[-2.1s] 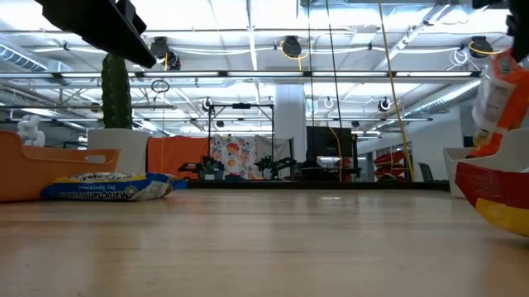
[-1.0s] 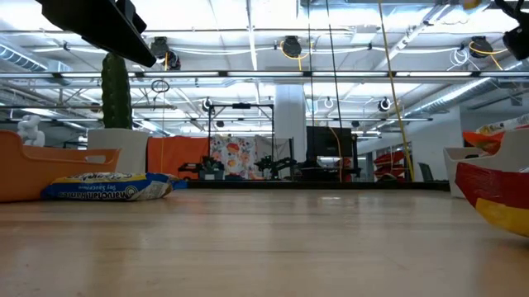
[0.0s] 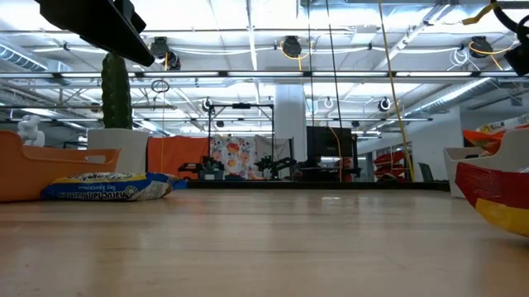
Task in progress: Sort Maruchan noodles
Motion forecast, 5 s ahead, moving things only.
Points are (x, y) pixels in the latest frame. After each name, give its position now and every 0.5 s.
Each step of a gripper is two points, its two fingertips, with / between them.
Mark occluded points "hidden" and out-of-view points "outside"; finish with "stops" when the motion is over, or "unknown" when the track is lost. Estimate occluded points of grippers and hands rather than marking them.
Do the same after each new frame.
blue noodle packet: (113, 187) (113, 187) (113, 187) (113, 187) (113, 187) (113, 187) (113, 187) (114, 186) (115, 176) (116, 145) (108, 108)
robot's left gripper: (152, 64)/(149, 61) (155, 64)/(152, 62) (155, 64)/(152, 62) (157, 62)/(153, 60) (175, 71)/(173, 69) (169, 142)/(161, 143) (161, 189)/(131, 203) (151, 193)/(134, 201) (157, 179)/(157, 180) (156, 126)/(155, 127) (131, 83)/(131, 83)
robot's right gripper: outside outside outside (455, 41)/(455, 41) outside outside outside outside outside outside outside

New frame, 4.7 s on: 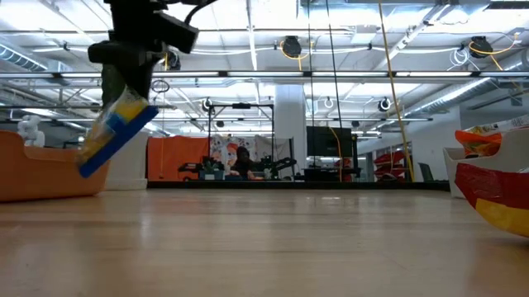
blue noodle packet: (116, 132) (103, 92) (82, 66) (35, 98) (5, 114) (13, 137) (46, 155) stops
robot's left gripper: (145, 104)/(144, 104) (126, 63)/(126, 63) (109, 36)/(109, 36) (74, 73)/(74, 73) (41, 101)/(41, 101) (49, 122)/(49, 122) (79, 116)/(79, 116) (156, 58)/(153, 54) (147, 67)/(142, 63) (142, 75)/(136, 69) (159, 37)/(153, 30)
robot's right gripper: outside outside outside outside outside outside outside outside (387, 33)/(386, 37) (428, 108)/(425, 128) (460, 147)/(454, 168)

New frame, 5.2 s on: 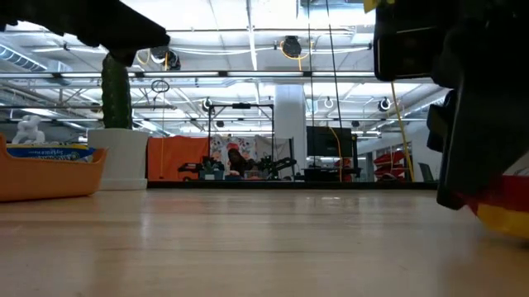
red noodle packet: (510, 202) (517, 204) (522, 209) (450, 159) (352, 93) (274, 47) (278, 71) (272, 57) (269, 57) (270, 67) (253, 57)
robot's left gripper: (169, 38)/(164, 32) (176, 63)/(172, 58) (178, 81)/(174, 77) (175, 69)/(170, 62) (188, 40)/(185, 33) (205, 5)/outside (220, 52)/(227, 47) (238, 69)/(254, 61) (259, 66)/(282, 60) (262, 64)/(280, 58) (257, 60)/(270, 60)
robot's right gripper: (454, 179)/(449, 195) (486, 185)/(470, 200) (485, 199)/(485, 200) (353, 111)/(353, 111) outside outside (278, 15)/(278, 15) (267, 5)/(267, 5) (266, 4)/(266, 4) (267, 11)/(267, 11) (268, 17)/(268, 17)

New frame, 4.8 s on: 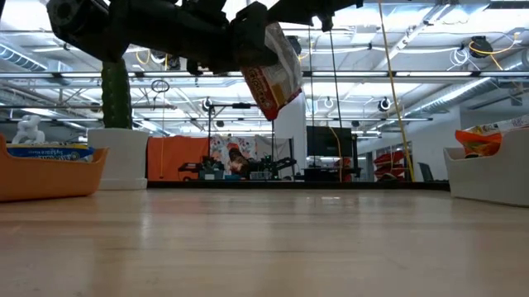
red noodle packet: (272, 69) (225, 38) (178, 7) hidden hidden hidden hidden hidden hidden hidden hidden
robot's left gripper: (264, 60)/(276, 57) (242, 39)/(254, 42) outside outside outside outside outside outside outside outside outside
robot's right gripper: (267, 14)/(267, 14) (270, 10)/(272, 12) outside outside outside outside/(307, 3) outside stops

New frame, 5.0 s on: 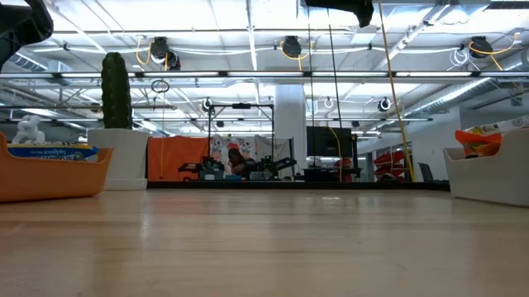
robot's left gripper: outside outside outside outside (124, 22)/(117, 17) (135, 55)/(131, 51) (133, 53)/(132, 52) (135, 69)/(135, 69) (141, 92)/(141, 92) (143, 97)/(143, 97) (146, 82)/(145, 82)
robot's right gripper: outside outside (320, 16)/(320, 17) (317, 6)/(317, 6) (343, 47)/(343, 47) (362, 62)/(362, 62) (379, 71)/(379, 71) (385, 86)/(385, 86) (390, 107)/(390, 107) (395, 110)/(395, 110) (396, 99)/(396, 99)

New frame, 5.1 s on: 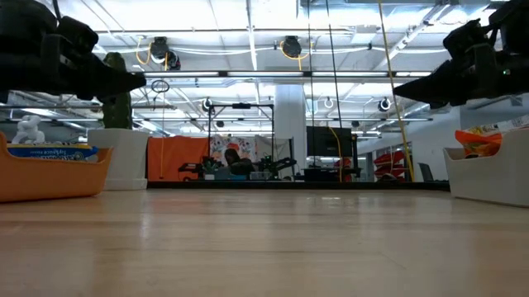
robot's left gripper: (146, 82)/(145, 82) (146, 78)/(146, 78) (146, 76)/(146, 76) (146, 76)/(146, 76) (146, 79)/(146, 79) (144, 76)/(144, 76) (137, 66)/(137, 66) (136, 76)/(136, 76) (130, 57)/(130, 57) (131, 72)/(130, 72) (131, 75)/(131, 74)
robot's right gripper: (397, 97)/(397, 97) (402, 80)/(402, 80) (402, 68)/(402, 68) (409, 72)/(409, 72) (416, 76)/(416, 76) stops

